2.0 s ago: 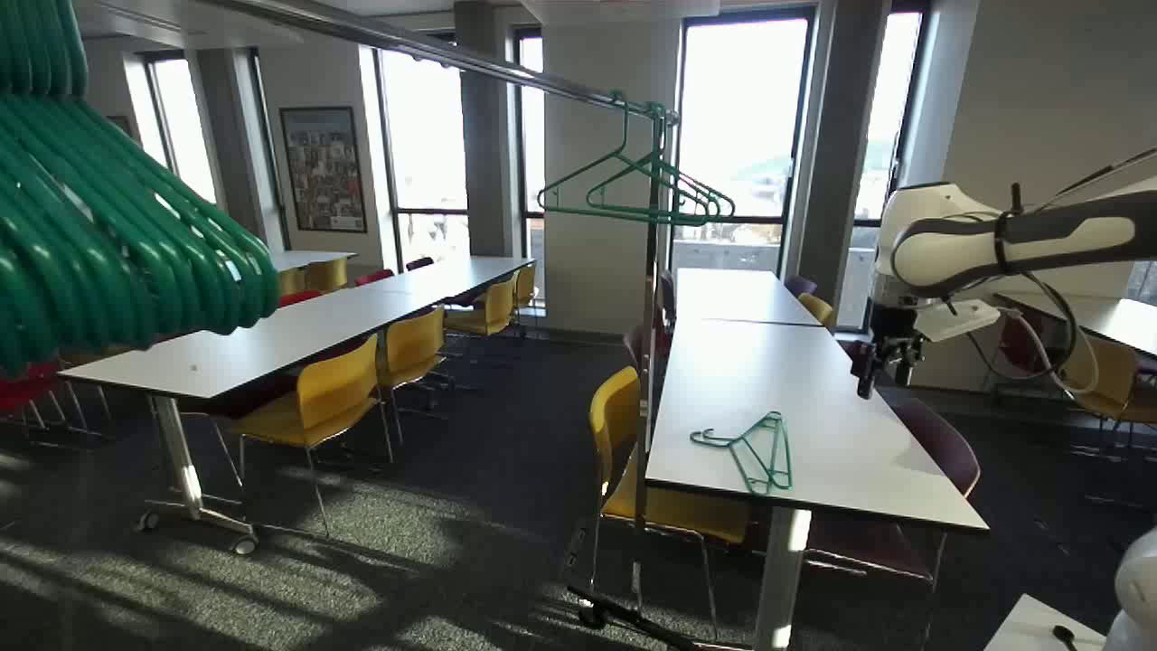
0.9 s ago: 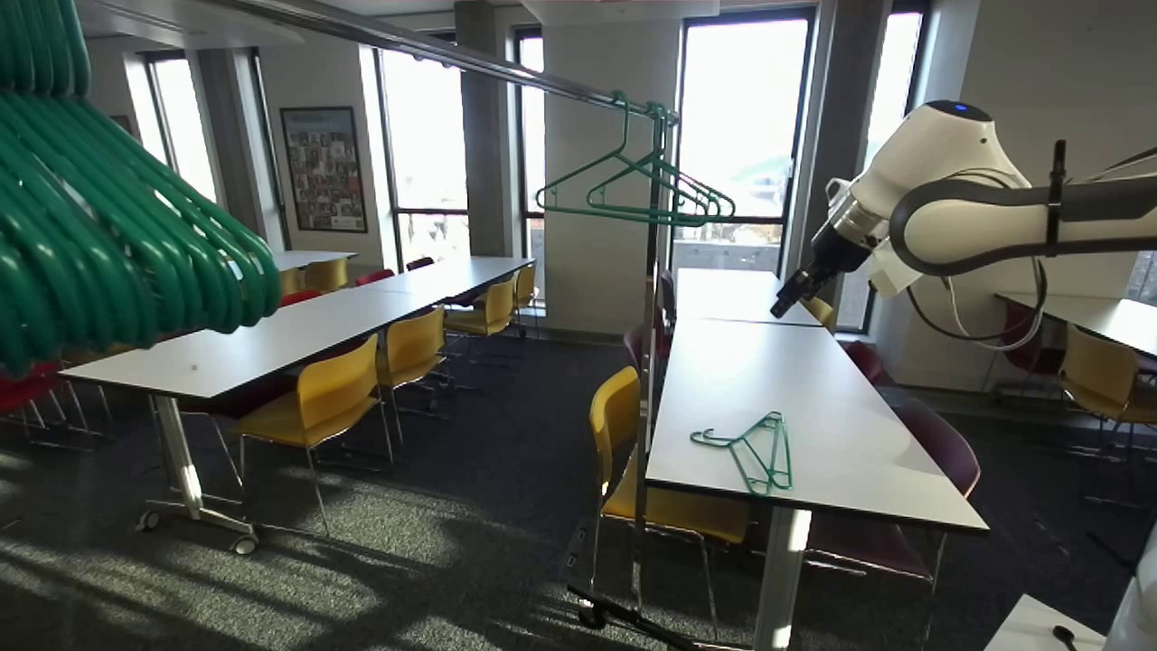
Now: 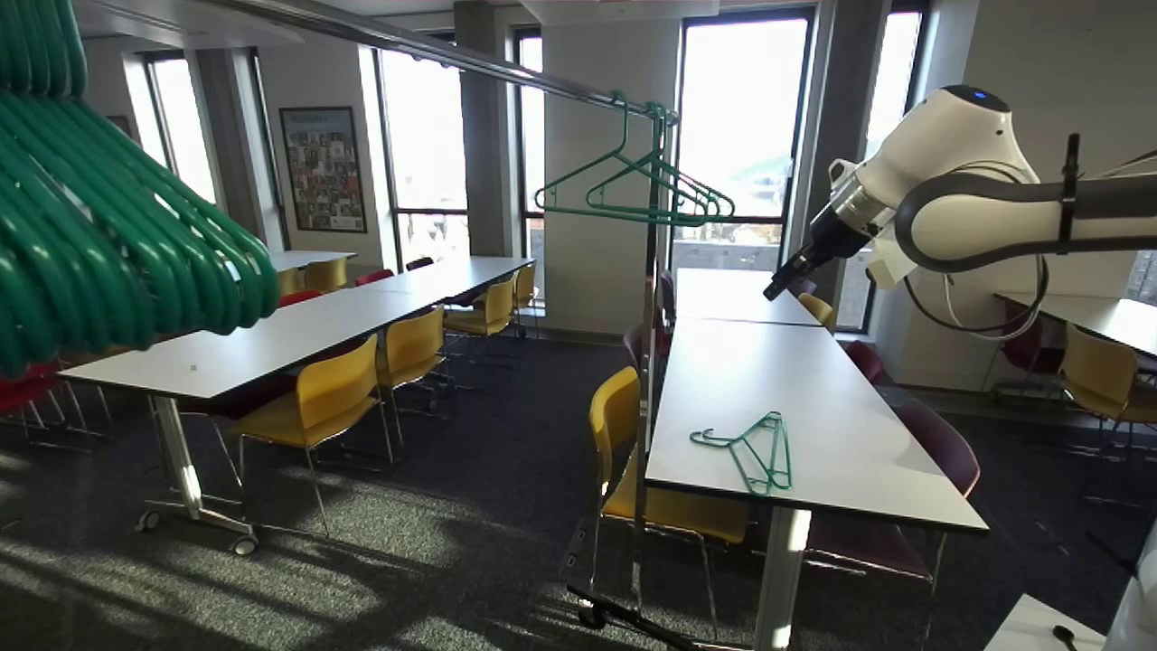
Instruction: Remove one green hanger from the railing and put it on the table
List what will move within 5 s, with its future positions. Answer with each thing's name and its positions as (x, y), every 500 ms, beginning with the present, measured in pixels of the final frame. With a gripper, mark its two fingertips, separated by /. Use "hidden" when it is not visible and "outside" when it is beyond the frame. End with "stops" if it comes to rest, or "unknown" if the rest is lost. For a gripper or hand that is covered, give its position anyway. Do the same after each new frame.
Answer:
green plastic hanger: (622, 174) (622, 174) (622, 174) (622, 174) (622, 174) (622, 175) (621, 164) (619, 148) (617, 139) (632, 185) (663, 249)
gripper: (794, 278)/(767, 295) (746, 202)/(718, 222) (709, 174)/(680, 188) (707, 187)/(678, 201) (709, 209)/(686, 219) (697, 215)/(691, 218) (695, 216)/(692, 216) (698, 191)/(696, 192) (701, 181)/(699, 182) (726, 221)/(723, 223) (766, 267)/(764, 268)

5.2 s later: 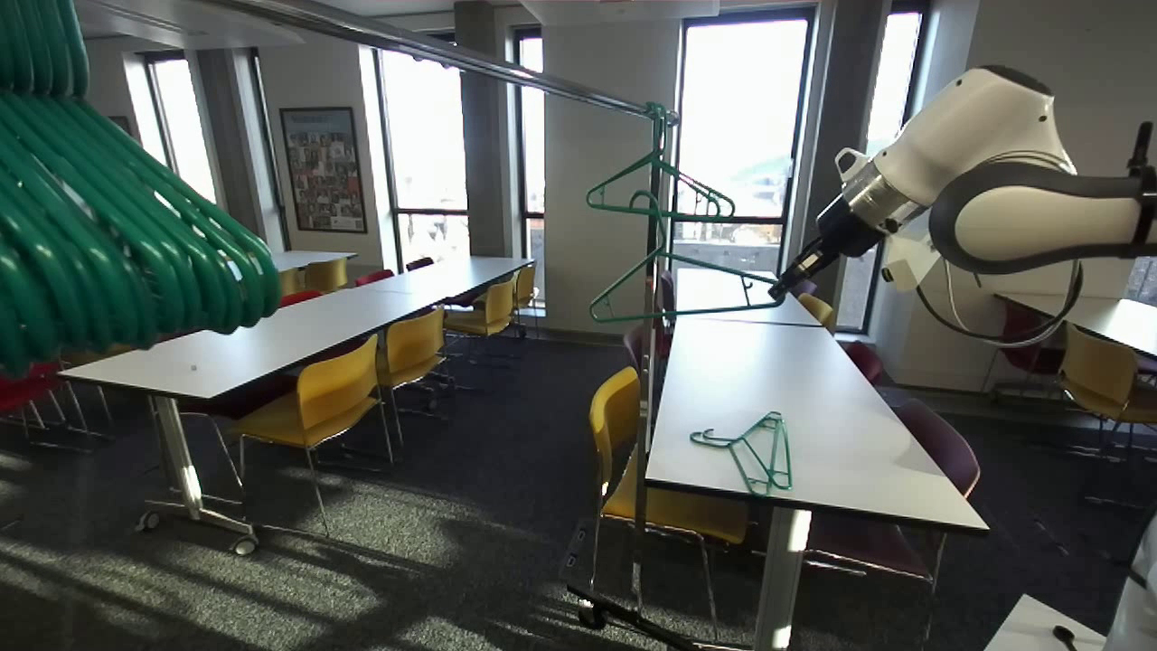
green plastic hanger: (676, 275) (711, 314) (745, 352) (776, 372) (800, 352) (801, 320) (791, 294) (792, 302) (790, 316) (782, 322) (774, 327)
gripper: (774, 291)/(772, 293) (799, 333)/(797, 336) (829, 350)/(827, 353) (867, 354)/(867, 358) (879, 329)/(879, 332) (868, 288)/(869, 291) (846, 272)/(847, 276) (848, 310)/(847, 313) (847, 333)/(845, 336) (823, 346)/(821, 349) (823, 351)/(821, 354)

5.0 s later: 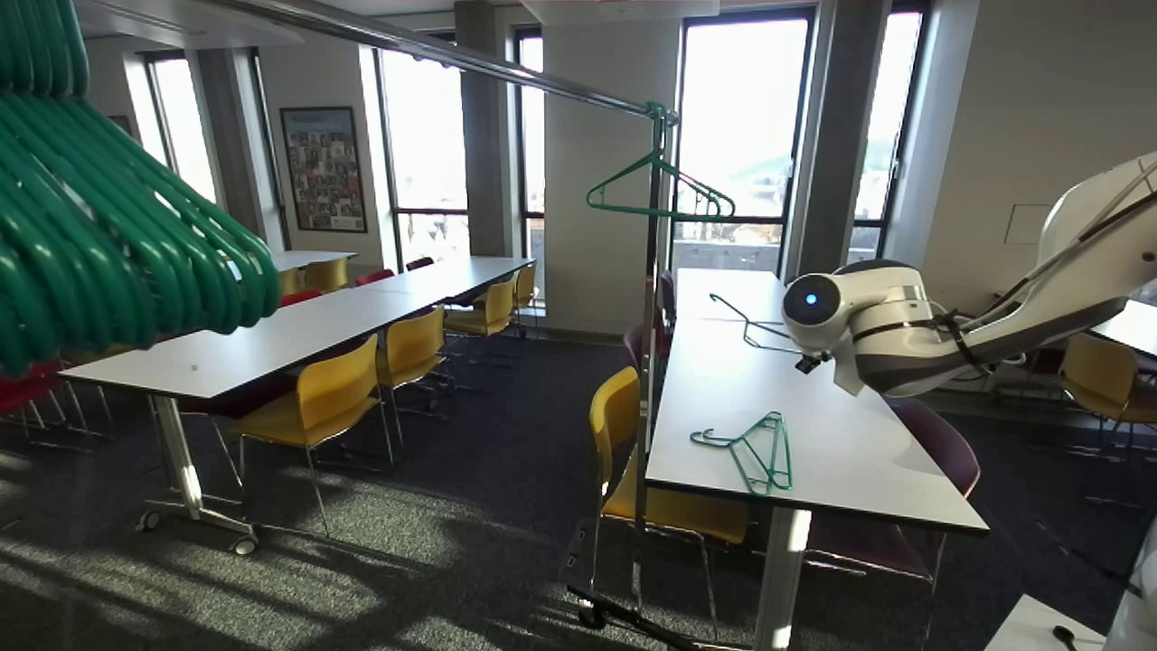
green plastic hanger: (774, 327) (765, 357) (767, 375) (764, 391) (764, 404) (765, 416) (767, 424) (766, 429) (763, 433) (765, 442) (768, 451)
gripper: (823, 351)/(821, 354) (813, 381)/(811, 384) (814, 387)/(813, 390) (811, 402)/(809, 405) (804, 416)/(802, 419) (809, 425)/(808, 428) (812, 424)/(811, 427) (808, 426)/(807, 429) (805, 433)/(804, 436) (808, 442)/(807, 445) (809, 438)/(805, 456)

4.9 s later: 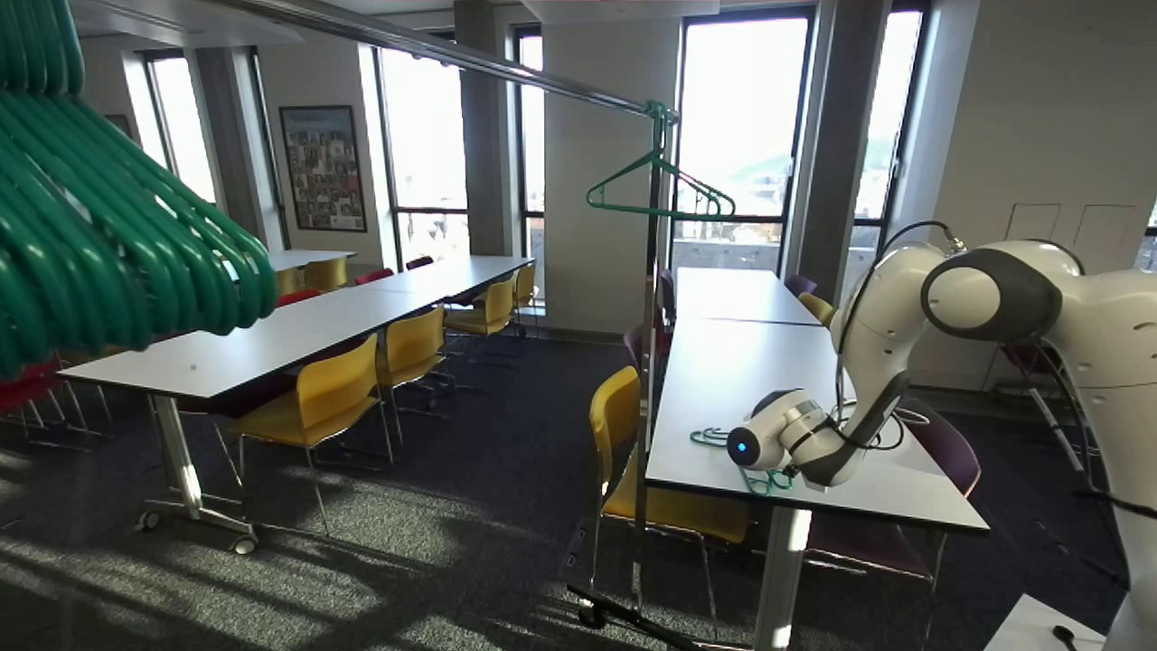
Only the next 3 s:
gripper: (809, 441)/(806, 452) (808, 436)/(800, 467) (784, 451)/(775, 485) (763, 446)/(751, 475) (748, 479)/(731, 499) (780, 449)/(751, 457) (801, 422)/(772, 434)

